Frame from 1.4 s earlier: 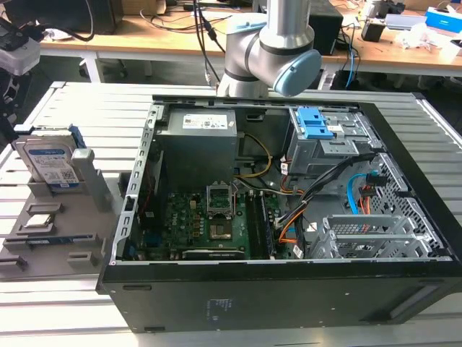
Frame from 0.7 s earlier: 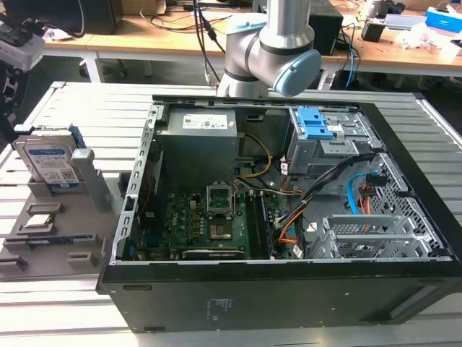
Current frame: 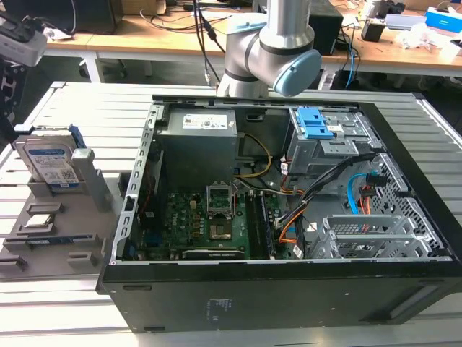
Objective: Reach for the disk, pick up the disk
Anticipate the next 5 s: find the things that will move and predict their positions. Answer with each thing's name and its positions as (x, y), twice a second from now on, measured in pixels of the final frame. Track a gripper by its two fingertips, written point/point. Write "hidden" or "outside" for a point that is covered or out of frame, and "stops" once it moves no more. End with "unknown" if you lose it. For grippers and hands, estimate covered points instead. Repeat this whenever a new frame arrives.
gripper: (7, 136)/(7, 136) (7, 136)/(7, 136) (7, 136)/(6, 136) (6, 136)/(6, 136) (6, 136)/(6, 137) (6, 136)/(6, 137) (11, 131)/(1, 143) (14, 125)/outside (21, 117)/(5, 135) (26, 110)/(11, 127) (27, 111)/(13, 128)

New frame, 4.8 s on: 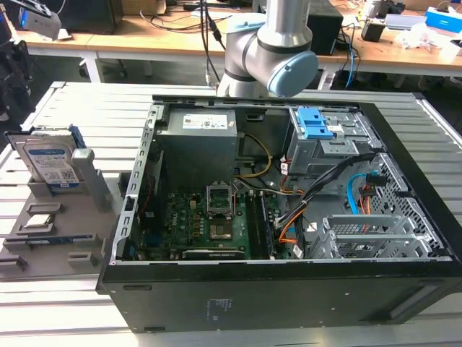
gripper: (26, 110)/(12, 127) (27, 112)/(14, 130) (27, 117)/(15, 134) (28, 121)/(16, 138) (31, 127)/(20, 144) (34, 132)/(23, 149) (36, 136)/(25, 154) (37, 138)/(26, 155) (37, 140)/(28, 154) stops

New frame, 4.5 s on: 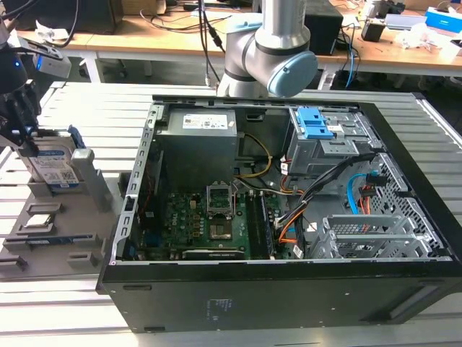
hard disk in blue caddy: (52, 160) (52, 160) (52, 160) (52, 160) (52, 160) (52, 159) (51, 158) (50, 155) (48, 152) (47, 149) (45, 146)
gripper: (36, 142)/(29, 153) (36, 143)/(29, 153) (36, 143)/(30, 153) (36, 143)/(30, 153) (36, 143)/(30, 154) (36, 143)/(30, 154) (35, 141)/(29, 152) (32, 136)/(26, 147) (30, 133)/(23, 143) (28, 129)/(21, 139) (26, 125)/(19, 135)

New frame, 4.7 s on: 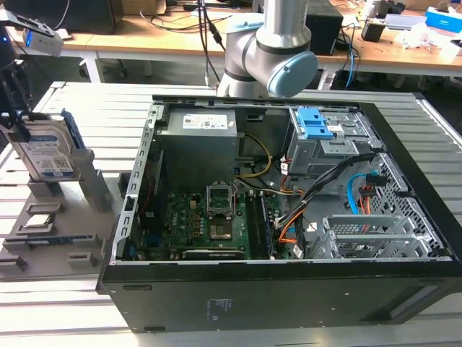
hard disk in blue caddy: (46, 147) (45, 144) (43, 141) (41, 138) (39, 134) (37, 130) (36, 126) (35, 123) (33, 120) (32, 117) (31, 114)
gripper: (27, 127)/(20, 137) (25, 123)/(18, 134) (23, 119)/(15, 130) (21, 115)/(13, 126) (18, 111)/(10, 121) (15, 106)/(7, 116) (13, 102)/(5, 113) (11, 99)/(3, 110) (9, 96)/(1, 106) (8, 93)/outside (6, 90)/outside

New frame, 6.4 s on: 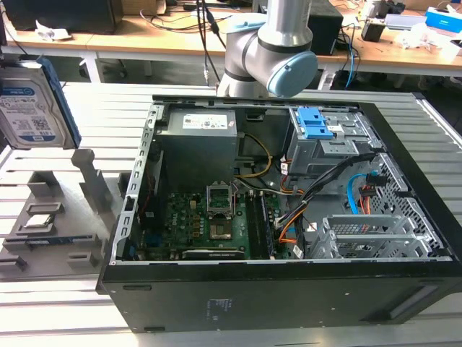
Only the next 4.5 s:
hard disk in blue caddy: (27, 105) (26, 101) (24, 97) (23, 93) (22, 90) (19, 85) (17, 79) (14, 71) (9, 61) (7, 55)
gripper: (0, 80)/outside outside outside outside outside outside outside outside outside outside

